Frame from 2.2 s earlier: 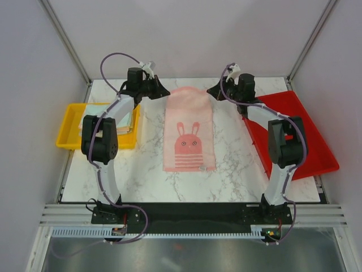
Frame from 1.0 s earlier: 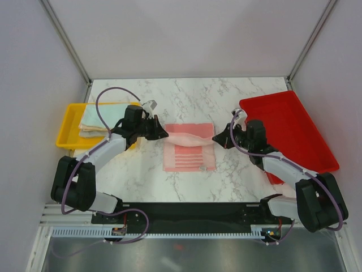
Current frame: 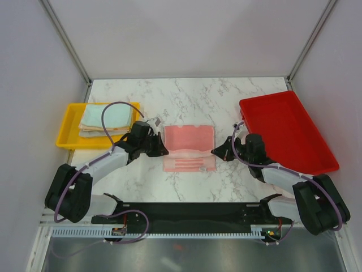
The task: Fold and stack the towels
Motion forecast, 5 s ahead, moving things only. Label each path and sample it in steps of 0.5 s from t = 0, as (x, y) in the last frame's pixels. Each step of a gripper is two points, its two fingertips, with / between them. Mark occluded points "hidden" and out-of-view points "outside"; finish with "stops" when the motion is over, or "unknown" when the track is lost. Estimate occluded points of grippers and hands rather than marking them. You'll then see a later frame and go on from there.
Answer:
robot's left gripper: (168, 152)/(168, 152) (164, 152)/(164, 152) (164, 160)/(165, 160) (159, 155)/(167, 155) (168, 162)/(173, 161) (166, 167)/(171, 165) (168, 132)/(175, 130) (167, 124)/(174, 122) (164, 125)/(170, 125) (163, 128)/(169, 129) (166, 129)/(169, 129)
robot's right gripper: (212, 151)/(212, 151) (213, 152)/(213, 152) (213, 161)/(213, 161) (218, 159)/(222, 158) (212, 155)/(214, 155) (215, 168)/(216, 168) (212, 155)/(213, 155) (212, 155)/(218, 156) (206, 123)/(215, 123) (210, 128)/(213, 128) (211, 131)/(212, 131)

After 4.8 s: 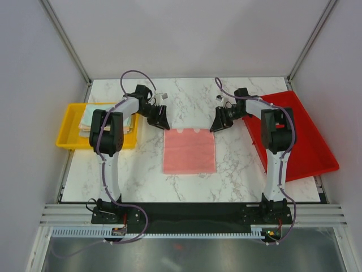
robot's left gripper: (165, 128)/(170, 129) (168, 126)/(168, 126) (167, 122)/(167, 122) (166, 125)/(166, 125) (165, 137)/(165, 137) (163, 146)/(163, 146) (164, 154)/(164, 154) (162, 158)/(165, 159) (170, 156)/(174, 156) (167, 166)/(172, 165) (161, 151)/(169, 148)
robot's right gripper: (211, 131)/(213, 131) (212, 131)/(212, 131) (214, 125)/(214, 125) (216, 125)/(216, 125) (212, 140)/(212, 140) (214, 153)/(214, 153) (213, 157)/(213, 157) (214, 161)/(217, 161) (209, 152)/(212, 152) (208, 165)/(210, 165) (193, 156)/(195, 157)

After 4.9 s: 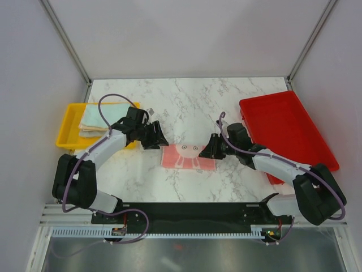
pink rabbit towel: (188, 157) (188, 158) (188, 158) (180, 150) (154, 130) (133, 116) (121, 112) (111, 113) stops
robot's left gripper: (160, 147)/(168, 145) (161, 159)/(169, 156) (170, 157)/(173, 156) (166, 146)/(166, 146) (137, 119)/(137, 119) (122, 103)/(122, 103) (104, 98)/(104, 98) (93, 111)/(94, 111) (83, 105)/(96, 103) (95, 114)/(95, 114) (90, 115)/(95, 113)
robot's right gripper: (199, 155)/(201, 156) (195, 168)/(196, 169) (195, 169)/(196, 169) (191, 153)/(201, 153) (193, 149)/(204, 147) (191, 149)/(203, 147) (190, 146)/(202, 144) (187, 145)/(200, 143) (186, 145)/(198, 143) (185, 145)/(197, 143) (184, 143)/(197, 141)

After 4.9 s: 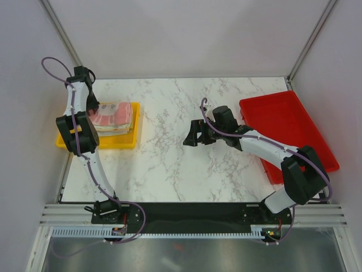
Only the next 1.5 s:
pink rabbit towel: (110, 114) (108, 114) (105, 114) (102, 114)
robot's left gripper: (90, 115)/(94, 113) (88, 107)/(102, 100) (155, 106)/(172, 106) (163, 115)/(177, 121)
robot's right gripper: (184, 143)/(197, 141) (186, 142)/(199, 139) (205, 122)/(221, 122) (217, 116)/(234, 116)

